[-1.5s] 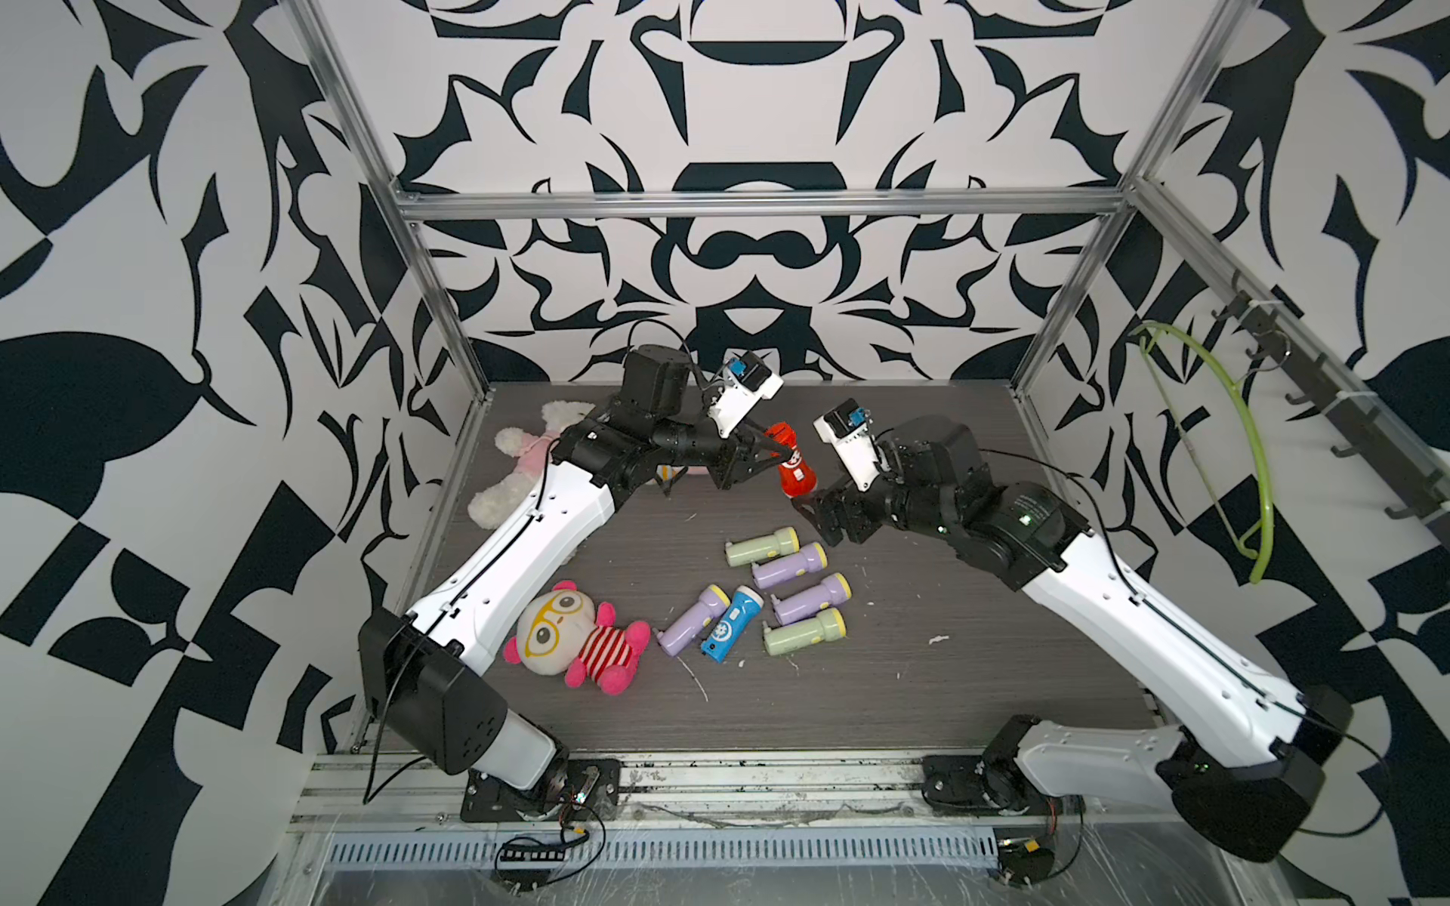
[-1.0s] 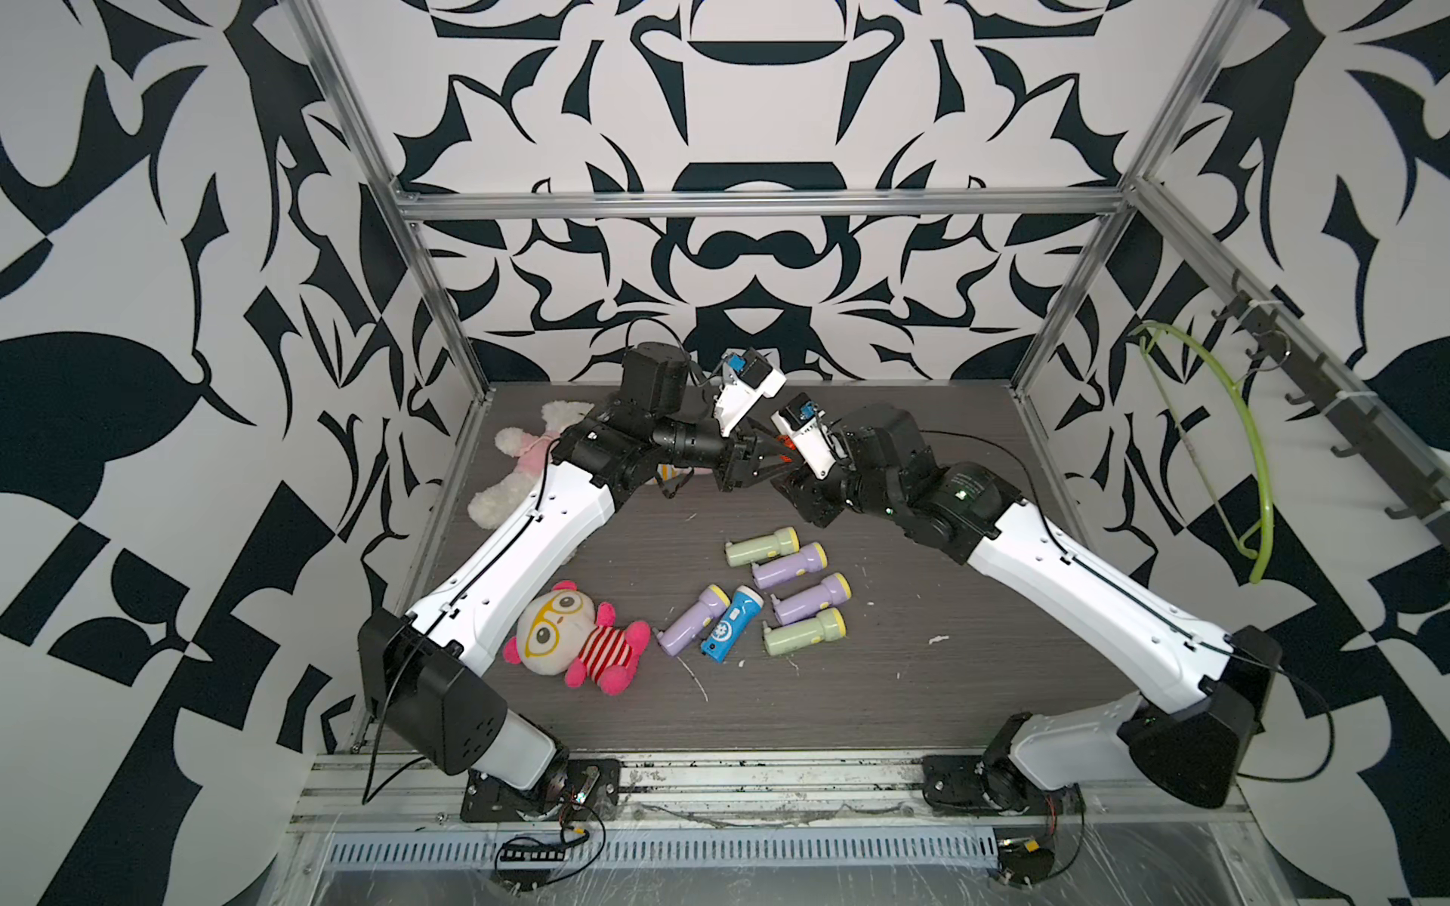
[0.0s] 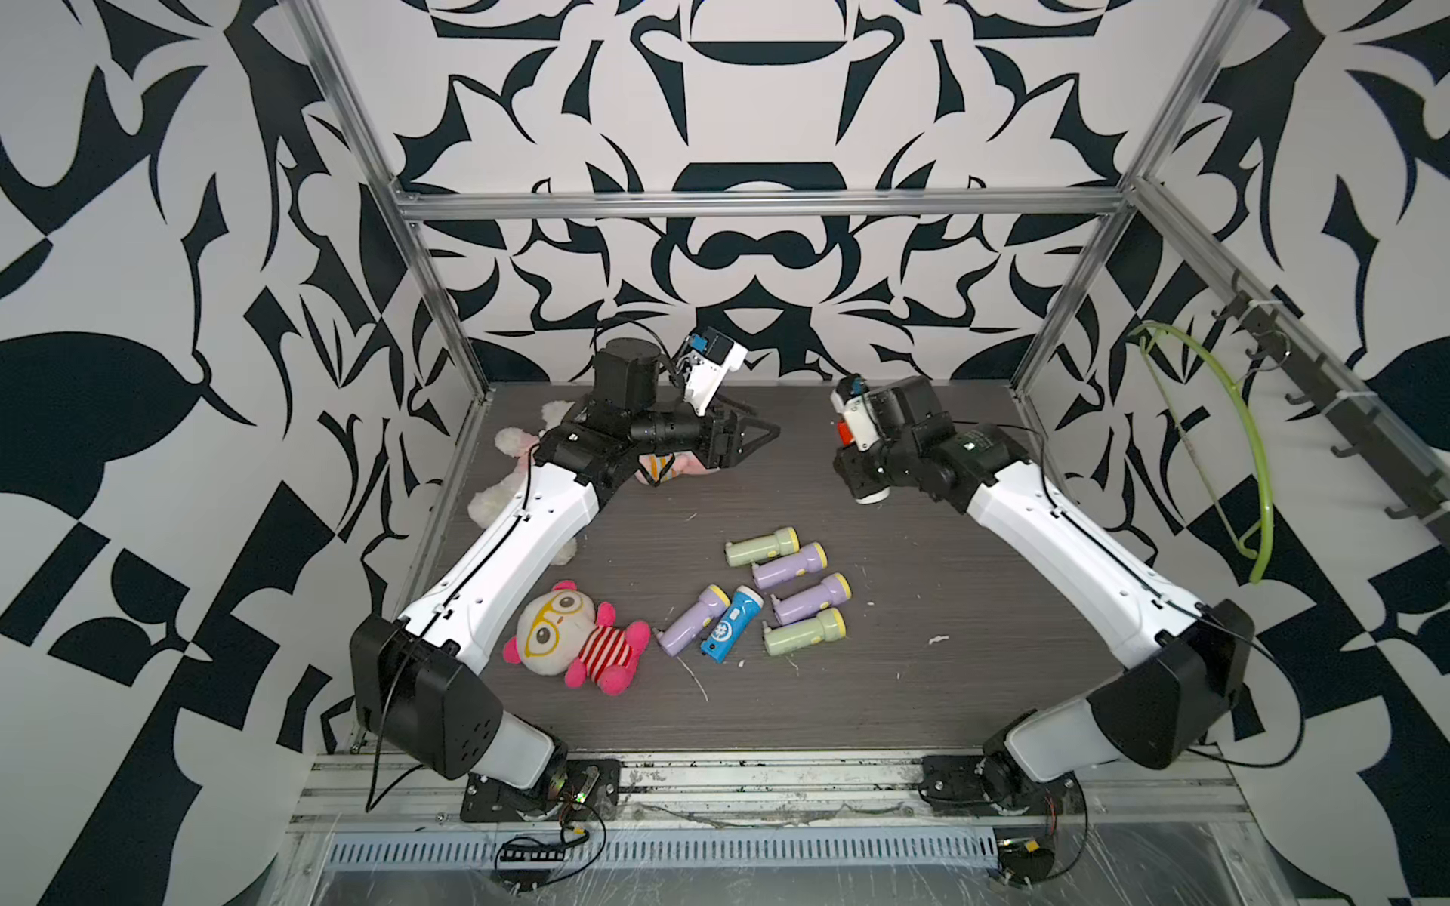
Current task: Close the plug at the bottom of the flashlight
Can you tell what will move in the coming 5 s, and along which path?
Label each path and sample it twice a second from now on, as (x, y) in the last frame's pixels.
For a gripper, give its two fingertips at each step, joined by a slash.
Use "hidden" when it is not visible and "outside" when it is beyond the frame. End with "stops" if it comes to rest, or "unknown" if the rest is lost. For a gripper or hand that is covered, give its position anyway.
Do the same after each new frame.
red flashlight: (859, 460) (885, 483) (911, 506) (934, 525) (936, 525) hidden (936, 525) hidden hidden (936, 525) (936, 525)
pale green flashlight: (761, 546) (761, 546) (761, 546) (761, 546) (761, 546) (761, 546) (761, 546) (765, 538) (769, 531) (792, 513) (800, 512)
robot's left gripper: (760, 415)/(780, 432) (756, 442)/(773, 450) (751, 461)/(768, 467) (749, 458)/(767, 463) (748, 459)/(765, 464) (715, 469)/(732, 466) (645, 497)/(664, 485) (659, 507)/(675, 494) (657, 504)/(673, 492) (679, 497)/(695, 485) (773, 446)/(789, 440)
robot's right gripper: (833, 466)/(852, 457) (898, 513)/(917, 511) (920, 529)/(939, 531) (914, 527)/(948, 532) (913, 489)/(949, 492) (795, 531)/(804, 526) (743, 568)/(745, 566) (723, 557)/(724, 557) (738, 561)/(739, 561) (773, 498)/(773, 498) (833, 460)/(835, 460)

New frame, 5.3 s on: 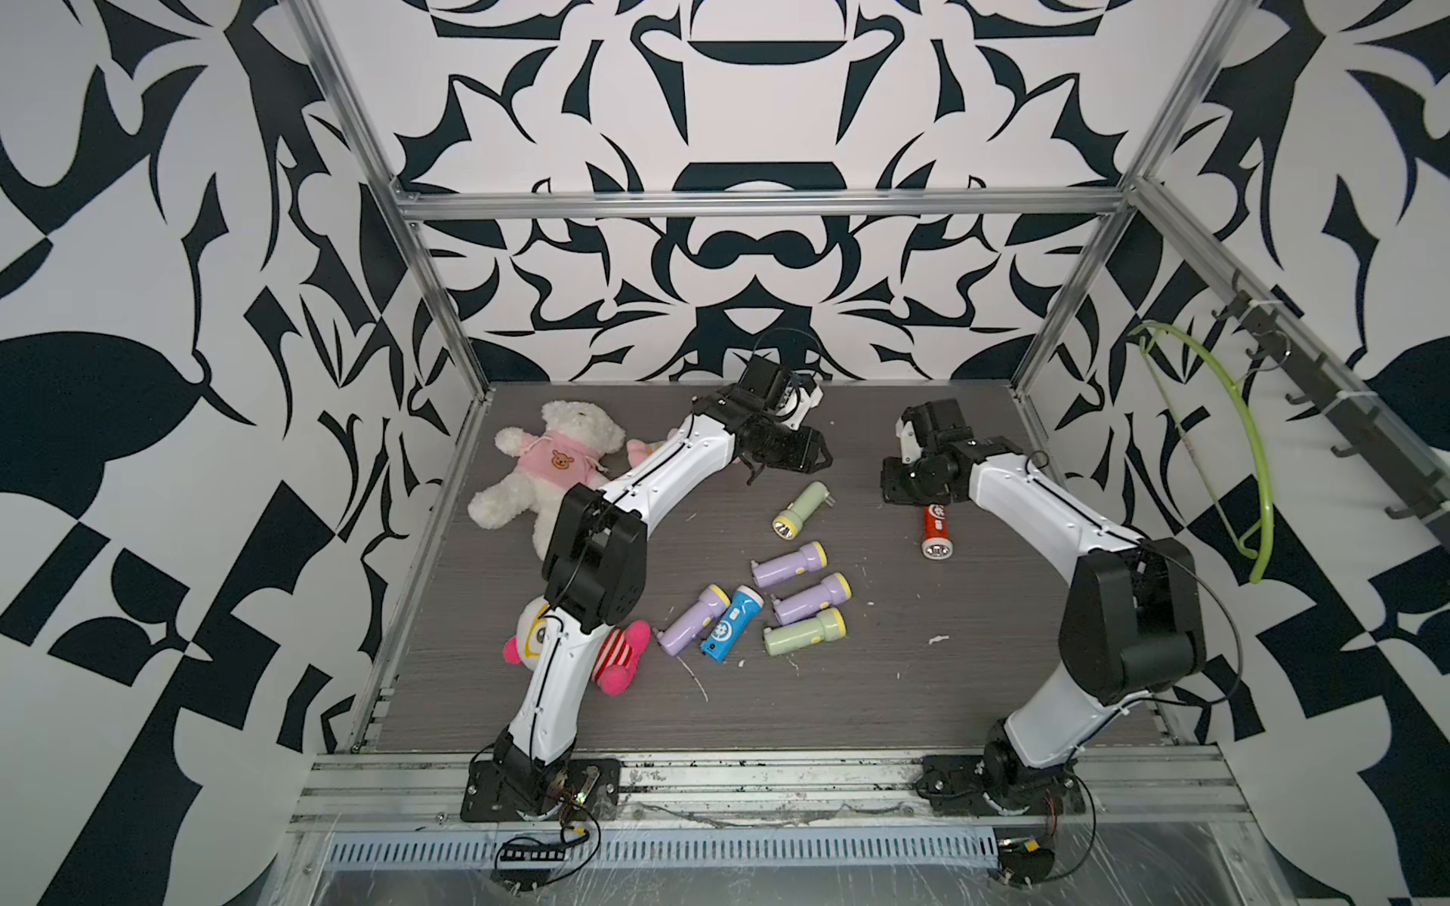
pale green flashlight: (800, 512) (800, 512) (800, 512) (799, 512) (798, 512) (804, 469) (796, 463) (779, 481) (764, 498) stops
robot's left gripper: (808, 458)/(828, 461) (808, 502)/(827, 514) (794, 495)/(813, 508) (795, 501)/(813, 514) (801, 503)/(813, 511) (794, 477)/(807, 488) (751, 464)/(765, 476) (756, 469)/(765, 488) (762, 482)/(767, 503) stops
robot's right gripper: (887, 488)/(893, 489) (902, 477)/(912, 479) (900, 477)/(913, 480) (899, 477)/(915, 480) (901, 477)/(914, 480) (900, 474)/(911, 476) (864, 453)/(872, 454) (798, 422)/(810, 414) (798, 438)/(798, 418) (803, 472)/(795, 447) (799, 491)/(788, 465)

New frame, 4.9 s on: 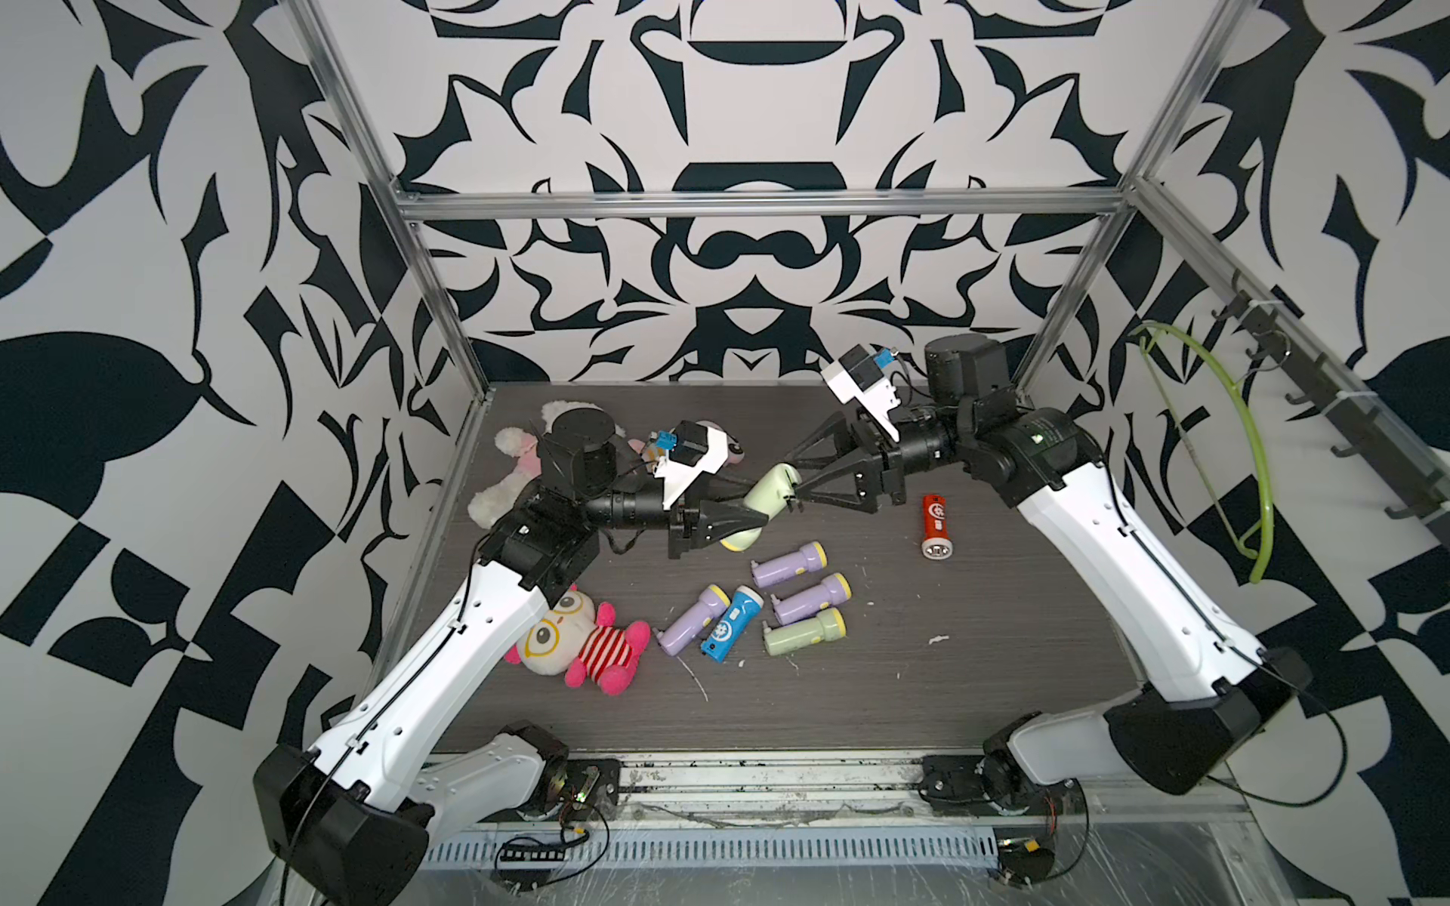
pale green flashlight: (759, 507) (759, 507) (759, 509) (760, 512) (761, 516) (761, 516) (761, 512) (763, 516) (764, 511) (768, 490) (768, 454)
robot's left gripper: (763, 490)/(766, 513) (764, 492)/(767, 515) (764, 493)/(766, 516) (765, 495)/(766, 518) (766, 497)/(767, 521) (767, 498)/(768, 521) (768, 494)/(769, 518) (768, 496)/(769, 519) (769, 502)/(769, 525) (769, 476)/(774, 495) (756, 431)/(770, 438)
robot's right gripper: (800, 490)/(788, 463) (796, 487)/(786, 467) (794, 480)/(788, 468) (794, 484)/(783, 465) (795, 487)/(783, 466) (798, 492)/(783, 467) (798, 495)/(784, 473) (795, 490)/(785, 475) (791, 476)/(791, 476) (786, 445)/(786, 445) (871, 409)/(871, 409)

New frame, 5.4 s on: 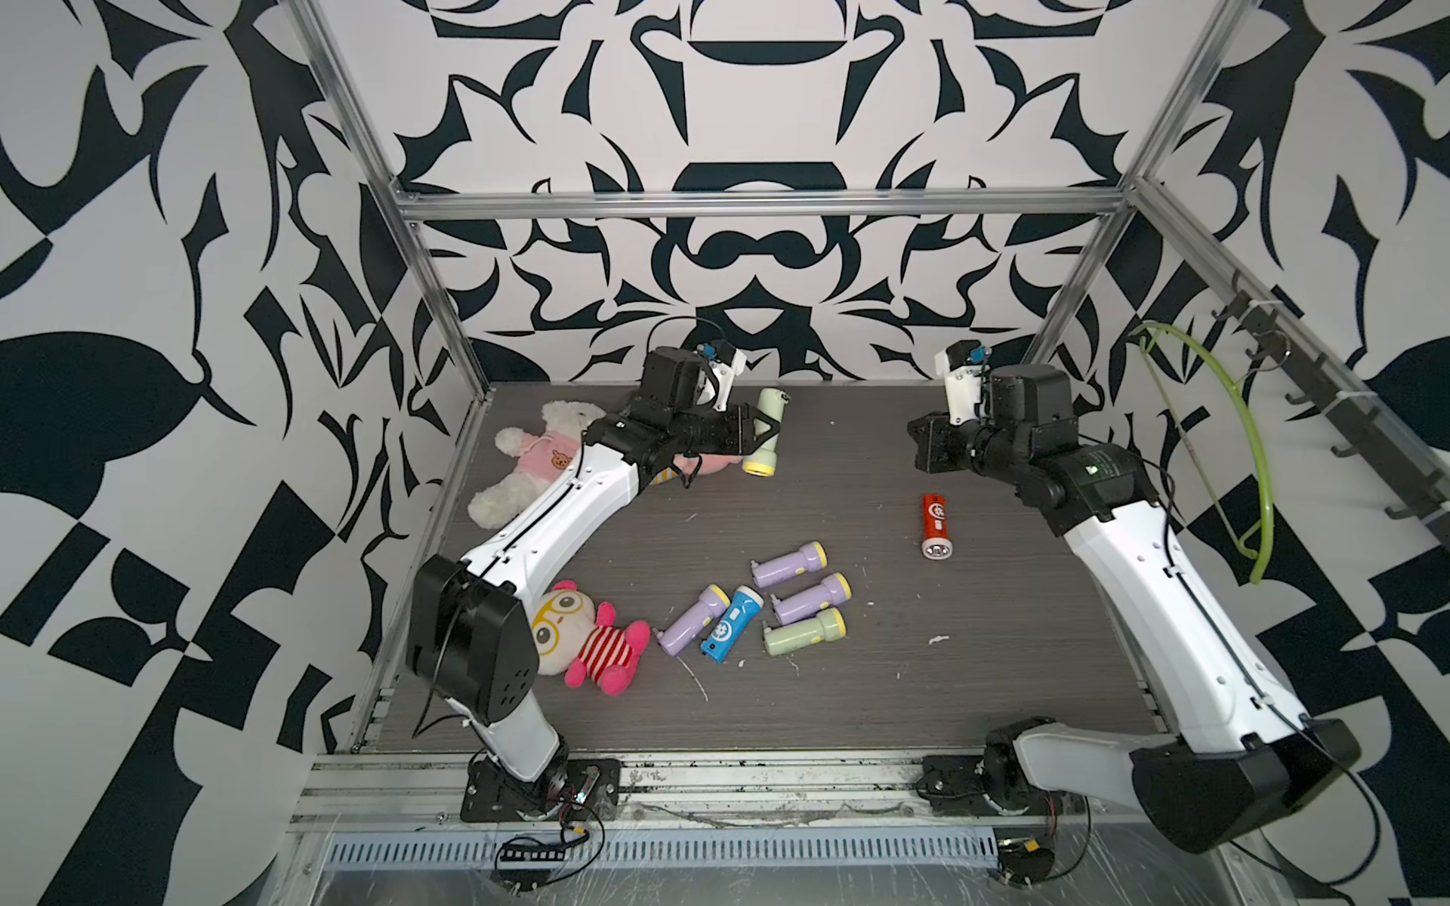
pale green flashlight: (764, 433) (828, 474) (869, 509) (874, 514) (865, 500) (856, 485) (807, 486) (782, 496) (777, 504) (768, 501) (759, 486)
robot's left gripper: (762, 428)/(777, 428) (834, 471)/(850, 470) (866, 504)/(882, 503) (882, 531)/(899, 531) (880, 533)/(896, 533) (849, 476)/(866, 482) (796, 484)/(812, 492) (777, 489)/(794, 496) (772, 494)/(789, 500) (768, 495)/(785, 501) (713, 481)/(744, 494)
robot's right gripper: (910, 426)/(910, 426) (922, 442)/(922, 442) (937, 444)/(937, 444) (942, 446)/(942, 446) (944, 449)/(944, 449) (927, 449)/(934, 449) (850, 453)/(875, 452) (788, 480)/(815, 469) (769, 481)/(796, 475) (758, 476)/(770, 474) (746, 452)/(750, 451)

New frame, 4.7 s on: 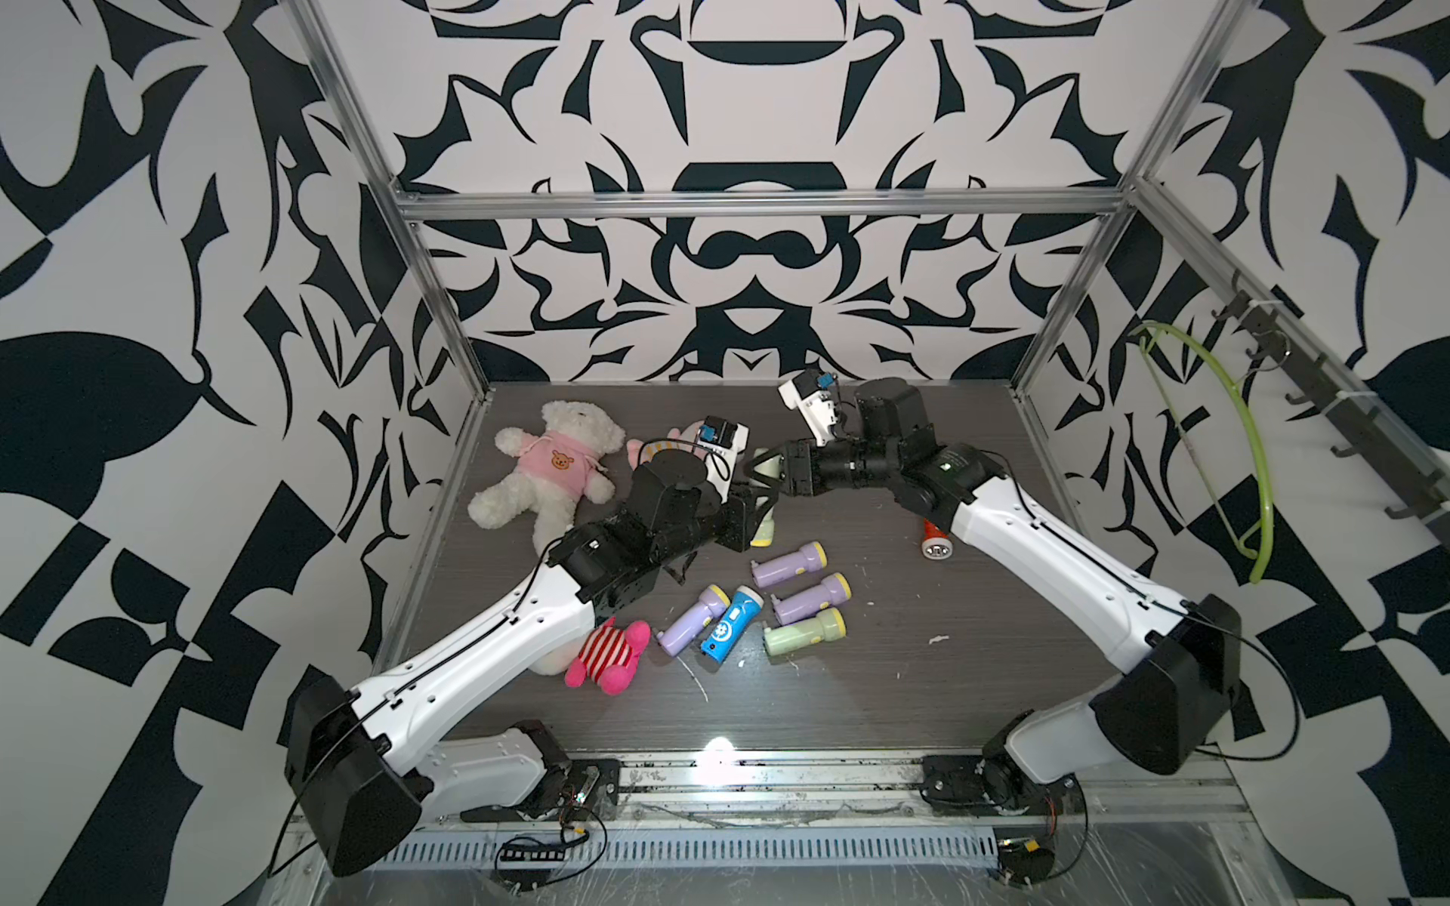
robot's left gripper: (759, 489)/(777, 495) (682, 473)/(715, 485) (714, 493)/(747, 509) (729, 497)/(757, 515) (738, 494)/(766, 512) (717, 474)/(748, 489) (701, 468)/(739, 490) (706, 480)/(750, 509) (749, 491)/(772, 518) stops
robot's right gripper: (750, 470)/(761, 467) (746, 453)/(746, 452) (751, 468)/(743, 465) (756, 469)/(747, 465) (758, 471)/(749, 467) (759, 476)/(749, 471) (732, 468)/(731, 465) (719, 476)/(717, 465) (718, 499)/(713, 484) stops

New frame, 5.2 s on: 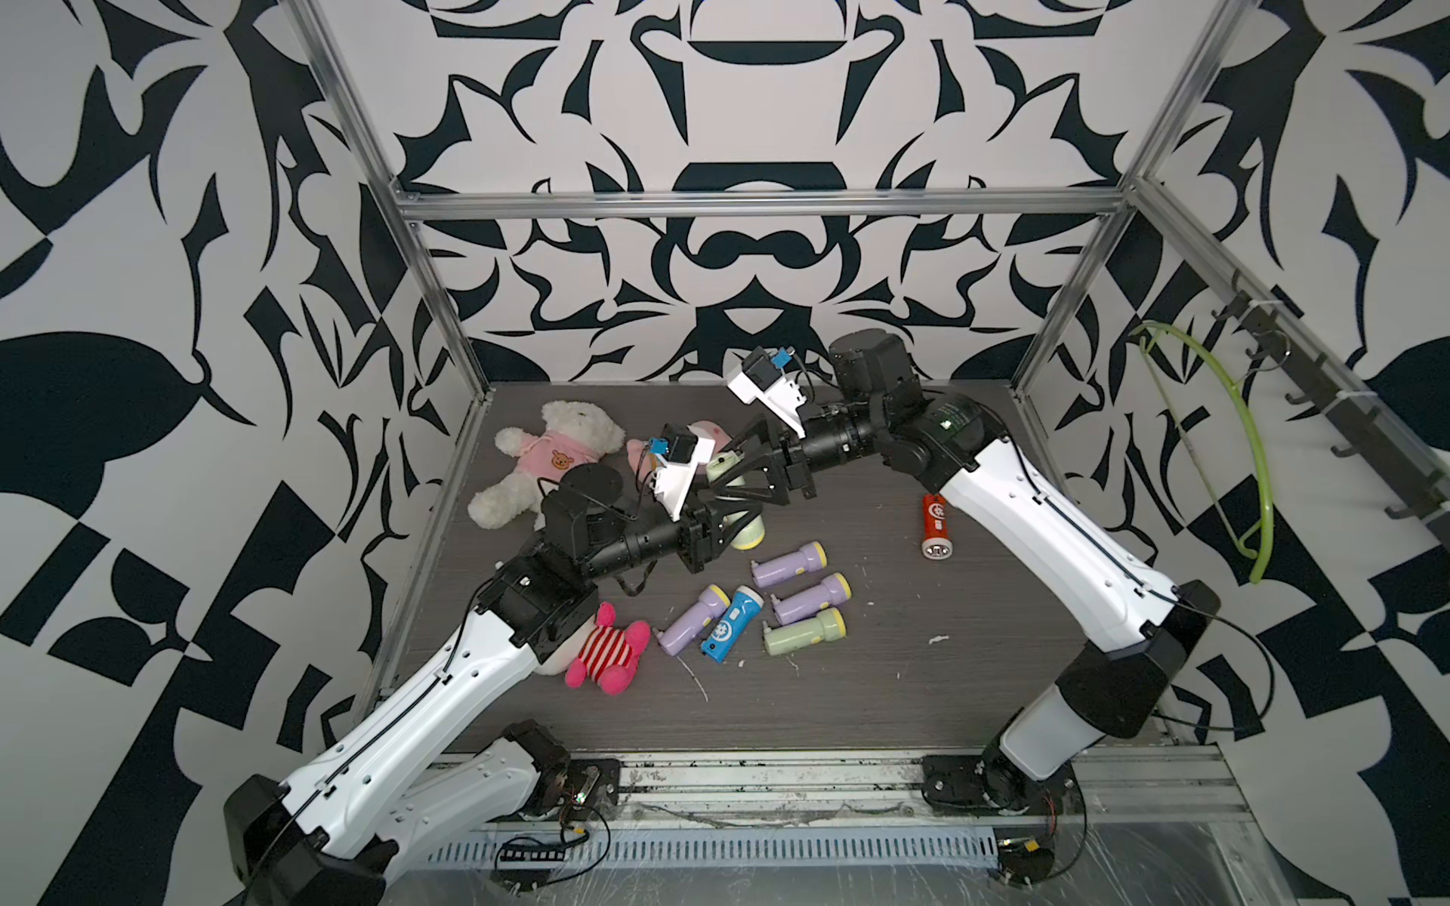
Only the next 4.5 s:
pale green flashlight: (734, 498) (721, 485) (715, 492) (714, 494) (714, 497) (716, 500) (716, 508) (717, 509) (724, 506) (764, 481)
robot's left gripper: (743, 487)/(758, 502) (722, 476)/(741, 490) (716, 484)/(735, 499) (717, 486)/(736, 501) (718, 486)/(737, 502) (719, 490)/(737, 506) (718, 497)/(736, 513) (720, 495)/(738, 511) (725, 496)/(743, 512) (770, 473)/(786, 485)
robot's right gripper: (714, 492)/(713, 470) (734, 460)/(742, 446) (732, 433)/(741, 425) (721, 452)/(726, 450) (721, 453)/(722, 453) (717, 464)/(717, 464) (711, 478)/(711, 478) (702, 474)/(702, 474) (786, 385)/(792, 387) (807, 489)/(828, 479)

